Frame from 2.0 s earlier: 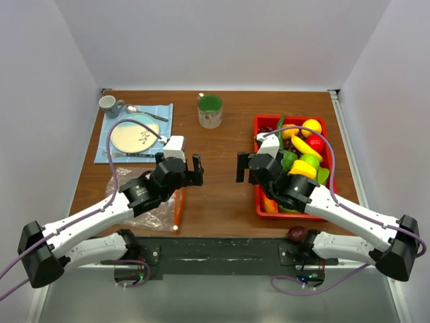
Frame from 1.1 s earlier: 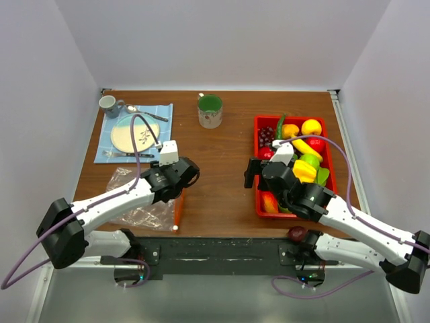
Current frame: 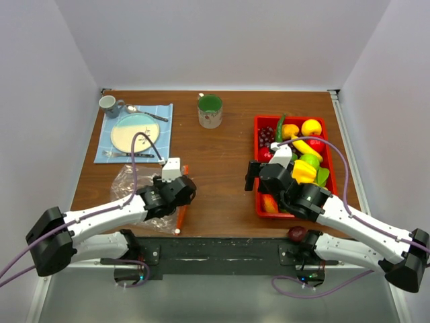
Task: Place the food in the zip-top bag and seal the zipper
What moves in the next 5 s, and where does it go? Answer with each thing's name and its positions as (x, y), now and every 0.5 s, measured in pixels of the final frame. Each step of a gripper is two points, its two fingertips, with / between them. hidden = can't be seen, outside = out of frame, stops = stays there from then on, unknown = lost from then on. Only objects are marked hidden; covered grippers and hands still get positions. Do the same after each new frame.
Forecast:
clear zip-top bag with orange zipper: (148, 199) (152, 197) (170, 184) (184, 177) (193, 173) (197, 169) (197, 168) (198, 168) (201, 167) stops
robot's left gripper: (167, 193)/(184, 193) (170, 198)/(177, 198) (185, 185)/(185, 185) (202, 173)/(202, 173) (207, 169)/(207, 169) (196, 161)/(196, 161) (185, 162)/(185, 162) (201, 160)/(201, 160) (208, 159)/(208, 159) stops
robot's right gripper: (246, 177)/(271, 176) (247, 178)/(272, 178) (249, 179)/(273, 178) (229, 180)/(250, 178) (216, 178)/(233, 177) (231, 168)/(231, 168) (227, 168)/(228, 168) (224, 166)/(234, 166) (240, 158)/(261, 160) (291, 157)/(316, 167) (296, 159)/(319, 169)

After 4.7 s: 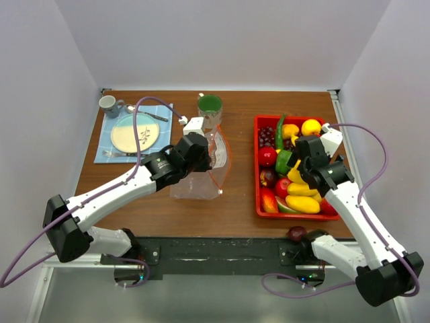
clear zip-top bag with orange zipper: (203, 166) (203, 166) (203, 166) (203, 167) (204, 168) (205, 170) (207, 171) (210, 170) (215, 169) (222, 168) (226, 168)
yellow bell pepper: (300, 172) (300, 173) (300, 173) (301, 172) (289, 167) (254, 163) (238, 161) (237, 160) (237, 159) (241, 159) (243, 159)
robot's left gripper: (210, 159)/(210, 159) (210, 160)/(210, 160) (211, 160)/(211, 160) (212, 161)/(212, 161) (213, 162)/(213, 162) (216, 163)/(216, 163) (220, 163)/(220, 163) (222, 162)/(222, 162) (228, 160)/(228, 160) (232, 159)/(232, 159) (233, 158)/(233, 158)
robot's right gripper: (298, 160)/(322, 171) (293, 161)/(316, 171) (293, 166)/(316, 176) (295, 167)/(317, 176) (293, 158)/(315, 168) (248, 154)/(271, 156) (228, 156)/(250, 157) (232, 154)/(255, 155) (231, 154)/(254, 155) (235, 154)/(260, 155) (235, 154)/(261, 154)

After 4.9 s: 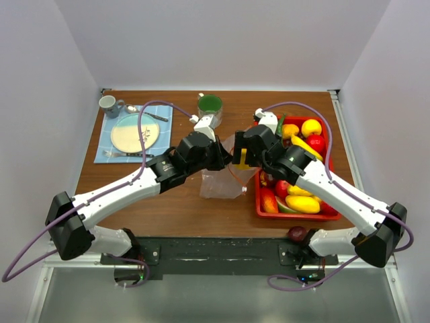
clear zip-top bag with orange zipper: (226, 168) (225, 169) (225, 170) (227, 170) (223, 171) (217, 166) (202, 150) (200, 154) (203, 165) (205, 164) (207, 164)
yellow bell pepper: (243, 159) (242, 159) (242, 159) (236, 161) (210, 184) (210, 183) (200, 170) (192, 166) (193, 179) stops
robot's left gripper: (233, 158)/(233, 158) (233, 159)/(233, 159) (233, 160)/(233, 160) (233, 158)/(233, 158) (233, 159)/(233, 159) (216, 157)/(216, 157) (200, 142)/(200, 142) (188, 146)/(188, 146) (204, 160)/(204, 160) (213, 158)/(213, 158) (215, 160)/(215, 160)
robot's right gripper: (236, 154)/(261, 154) (233, 153)/(258, 152) (234, 153)/(259, 153) (232, 150)/(258, 150) (232, 149)/(257, 149) (261, 135)/(288, 140) (273, 150)/(297, 156) (275, 153)/(298, 161) (275, 152)/(296, 161) (279, 153)/(298, 160) (283, 155)/(298, 161)

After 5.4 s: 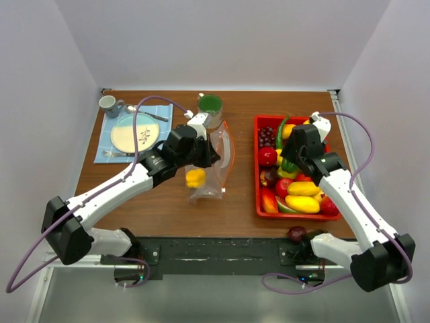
clear zip-top bag with orange zipper: (210, 164) (212, 164) (214, 163) (219, 163) (215, 162) (205, 156) (213, 161) (215, 164) (217, 164) stops
yellow bell pepper: (196, 178) (196, 178) (200, 177) (205, 176) (203, 176) (201, 174) (204, 175) stops
green bell pepper: (292, 160) (254, 147) (232, 149) (234, 156) (206, 161) (202, 158) (205, 160) (206, 161) (207, 161) (209, 160) (211, 160)
red apple: (267, 156) (267, 156) (267, 156) hidden (267, 156) (267, 156) (267, 156) (268, 156) (265, 150) (254, 141) (244, 150)
robot's left gripper: (219, 157)/(219, 157) (222, 157)/(222, 157) (222, 156)/(222, 156) (225, 154)/(225, 154) (220, 152)/(220, 152) (203, 145)/(203, 145) (219, 155)/(219, 155) (225, 159)/(225, 159) (226, 159)/(226, 159) (229, 155)/(229, 155) (229, 154)/(229, 154)
robot's right gripper: (287, 150)/(303, 157) (255, 138)/(271, 142) (228, 140)/(243, 143) (229, 147)/(245, 149) (229, 142)/(252, 146) (258, 140)/(282, 146) (254, 148)/(277, 153) (255, 155)/(278, 159) (268, 150)/(283, 153) (247, 144)/(264, 145) (234, 152)/(250, 152)

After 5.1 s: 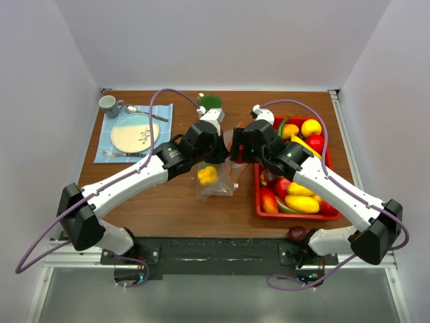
red apple: (241, 153) (219, 165) (217, 164) (217, 165) (217, 165) (218, 166) (220, 166) (218, 166) stops
green apple: hidden hidden (307, 164) (307, 164) (306, 164) (303, 162) (269, 147) (234, 148) (232, 158) stops
robot's left gripper: (229, 154)/(229, 154) (222, 150)/(222, 150) (217, 152)/(217, 152) (218, 153)/(218, 153) (218, 153)/(218, 153) (220, 154)/(220, 154) (223, 154)/(223, 154) (223, 152)/(223, 152) (222, 150)/(222, 150) stops
robot's right gripper: (232, 151)/(253, 152) (243, 147)/(268, 149) (299, 153)/(322, 163) (300, 155)/(322, 165) (299, 156)/(318, 164) (300, 155)/(318, 163) (255, 137)/(275, 140) (226, 141)/(245, 141) (225, 139)/(250, 140) (239, 149)/(258, 150) (251, 159)/(259, 159)

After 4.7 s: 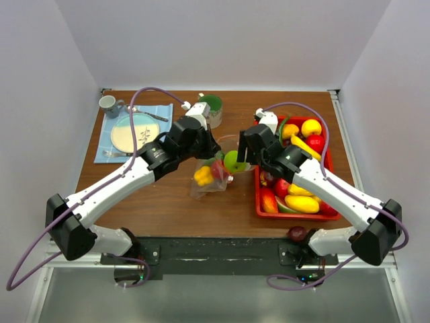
clear zip-top bag with orange zipper: (219, 166) (218, 164) (209, 159) (212, 157) (216, 156) stops
green bell pepper: (211, 160) (210, 161) (201, 163) (205, 161) (208, 160) stops
red apple: (220, 170) (218, 170) (210, 167) (215, 165) (220, 164) stops
green apple: (234, 161) (231, 158) (210, 150) (210, 146) (214, 145) stops
yellow banana: (306, 148) (306, 148) (306, 148) hidden hidden (305, 149) (305, 149) (306, 150) (309, 145) (270, 127) (234, 136)
robot's left gripper: (220, 148)/(220, 148) (218, 148)/(218, 148) (200, 144)/(200, 144) (203, 142)/(203, 142) (207, 145)/(207, 145) stops
robot's right gripper: (241, 152)/(261, 153) (250, 153)/(250, 153) (243, 135)/(243, 135) (241, 141)/(251, 141) (286, 137)/(307, 142) (286, 136)/(300, 135) (287, 139)/(301, 135) (296, 138)/(302, 137) (305, 130)/(311, 129) (264, 115)/(270, 115) (219, 116)/(225, 117)

